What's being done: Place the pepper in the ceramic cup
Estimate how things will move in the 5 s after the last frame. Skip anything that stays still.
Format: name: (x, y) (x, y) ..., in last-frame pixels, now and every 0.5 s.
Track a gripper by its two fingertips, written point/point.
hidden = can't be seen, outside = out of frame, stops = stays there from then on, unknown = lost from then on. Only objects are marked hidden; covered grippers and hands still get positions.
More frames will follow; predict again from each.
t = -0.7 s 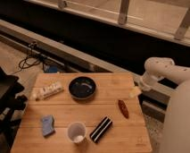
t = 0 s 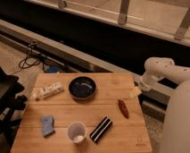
robot's right gripper: (131, 98)/(145, 91) (131, 98)/(145, 91) (131, 98)/(145, 91) (129, 98)/(143, 90) (127, 98)/(142, 90) (124, 99)/(139, 90) (122, 99)/(137, 91) (120, 100)/(135, 92) (119, 101)/(134, 92) (118, 101)/(133, 93) (117, 101)/(132, 93)

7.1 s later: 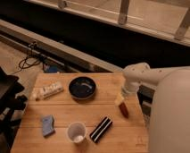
robot's right gripper: (117, 105)/(132, 97) (117, 106)/(131, 98) (116, 106)/(131, 98) (116, 107)/(130, 99) (116, 110)/(130, 102) (117, 110)/(130, 104) (118, 108)/(127, 104) (119, 103)/(122, 102) (117, 105)/(126, 99) (114, 109)/(128, 100) (114, 111)/(127, 103)

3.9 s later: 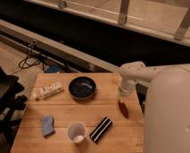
dark red pepper: (123, 109) (123, 109) (123, 109) (123, 109) (122, 109) (121, 106) (119, 103) (112, 98) (106, 96) (101, 95) (96, 97)
robot's right gripper: (118, 104)/(125, 100) (114, 108)/(128, 100) (114, 110)/(127, 102) (116, 111)/(125, 106) (120, 109)/(121, 108) (120, 106)/(121, 106) (118, 101)/(119, 100) (110, 96)/(111, 96) (105, 95)/(106, 94) (99, 94)/(99, 94) (93, 96)/(94, 95)

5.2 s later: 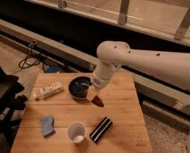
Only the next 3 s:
dark red pepper: (94, 98) (88, 102) (82, 106) (76, 111) (72, 115) (70, 117) (70, 118)
robot's right gripper: (92, 97)/(93, 97) (90, 99)/(90, 98) (83, 106)/(83, 105) (73, 110)/(73, 109) (71, 116)/(71, 115) (70, 118)/(70, 116) (68, 120)/(68, 119)

